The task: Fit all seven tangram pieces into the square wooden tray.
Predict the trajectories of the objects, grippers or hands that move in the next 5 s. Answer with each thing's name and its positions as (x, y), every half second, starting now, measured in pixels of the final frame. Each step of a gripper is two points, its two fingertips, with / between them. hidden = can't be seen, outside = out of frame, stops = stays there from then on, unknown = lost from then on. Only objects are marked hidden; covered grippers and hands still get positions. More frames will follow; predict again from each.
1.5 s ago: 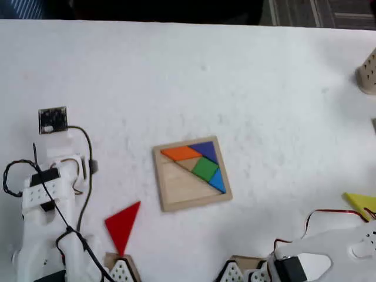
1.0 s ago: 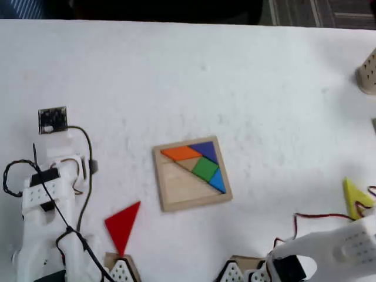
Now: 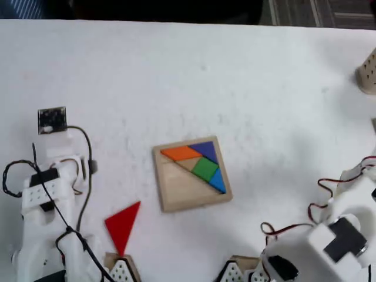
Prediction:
right gripper: (350, 194)/(370, 206) (349, 193)/(369, 205) (348, 192)/(368, 205) (345, 192)/(365, 205) (340, 193)/(361, 206) (339, 192)/(361, 204) (341, 196)/(362, 209) (341, 192)/(362, 205) (342, 187)/(363, 201) (342, 183)/(363, 198) (340, 182)/(361, 196)

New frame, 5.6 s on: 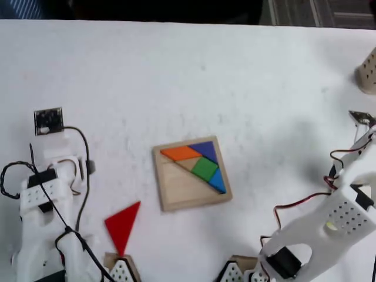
yellow triangle piece: (343, 207) (340, 215) (340, 217) (338, 221) (336, 227) (334, 230) (337, 229) (335, 229) (331, 230) (327, 227) (325, 223)
right gripper: (335, 188)/(357, 200) (334, 204)/(355, 213) (333, 212)/(355, 221) (331, 216)/(353, 224) (328, 221)/(349, 230) (328, 223)/(349, 232) (339, 226)/(358, 233) (334, 225)/(353, 231) (322, 223)/(344, 226) (318, 218)/(340, 221) (320, 214)/(339, 218)

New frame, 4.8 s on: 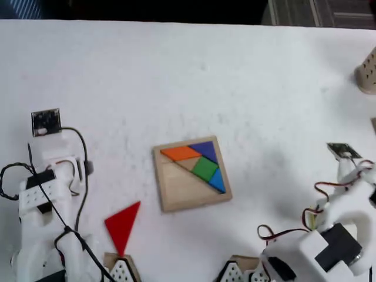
yellow triangle piece: (324, 222) (326, 225) (328, 228) (321, 224) (300, 209) (278, 185) (246, 172) (216, 171) (190, 170) (174, 168) (175, 168)
right gripper: (319, 212)/(338, 216) (321, 217)/(340, 220) (323, 221)/(342, 223) (316, 217)/(335, 219) (294, 200)/(313, 203) (267, 176)/(288, 177) (232, 164)/(253, 160) (205, 169)/(226, 163) (182, 173)/(204, 166) (169, 170)/(191, 164) (178, 159)/(197, 154)

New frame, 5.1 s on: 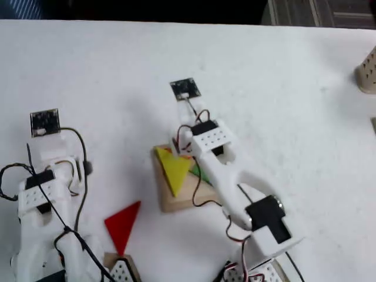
yellow triangle piece: (175, 168) (173, 177) (169, 184) (168, 185) (168, 186) (168, 186) (169, 186) (169, 186) (168, 183) (166, 172) (166, 172)
square wooden tray with tangram pieces: (192, 173) (191, 174) (187, 180) stops
right gripper: (180, 156)/(199, 152) (181, 169)/(199, 163) (185, 177)/(201, 171) (176, 177)/(192, 171) (172, 181)/(188, 174) (172, 177)/(188, 170) (183, 176)/(198, 170) (193, 190)/(208, 185) (183, 200)/(196, 193) (187, 187)/(200, 181) (189, 184)/(202, 178)

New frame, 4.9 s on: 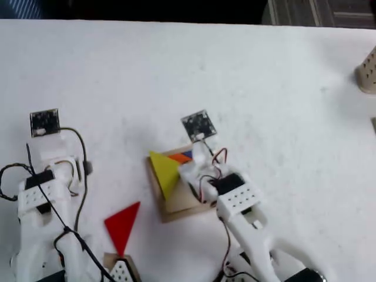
yellow triangle piece: (166, 172) (166, 172) (166, 176) (165, 181) (165, 185) stops
left gripper: (60, 174)/(67, 173) (60, 174)/(67, 173) (50, 177)/(57, 175) (38, 181)/(45, 178) (25, 187)/(31, 182) (9, 198)/(15, 192) (1, 209)/(6, 202) (27, 212)/(34, 209) (93, 203)/(108, 209) (102, 210)/(117, 224) (110, 214)/(120, 230)
right gripper: (191, 184)/(204, 179) (180, 183)/(193, 178) (174, 202)/(184, 195) (169, 226)/(175, 217) (162, 244)/(163, 233) (141, 237)/(141, 225) (139, 228)/(141, 216) (160, 215)/(166, 204) (182, 204)/(189, 194) (179, 203)/(187, 193) (198, 186)/(209, 179)

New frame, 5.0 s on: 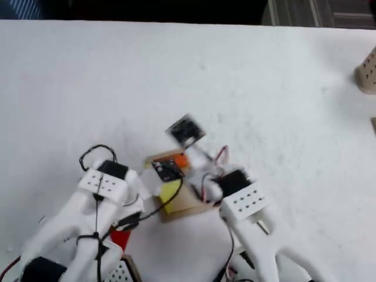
red triangle piece: (122, 227) (114, 224) (107, 221) (104, 219) (104, 219) (104, 219) (105, 218) (105, 216) stops
left gripper: (110, 214)/(120, 230) (101, 205)/(114, 217) (92, 196)/(108, 203) (85, 203)/(103, 213) (82, 214)/(99, 229) (83, 215)/(98, 231) (84, 215)/(98, 231) (86, 216)/(98, 232) (93, 208)/(109, 217) (90, 206)/(105, 219) (80, 216)/(95, 231)

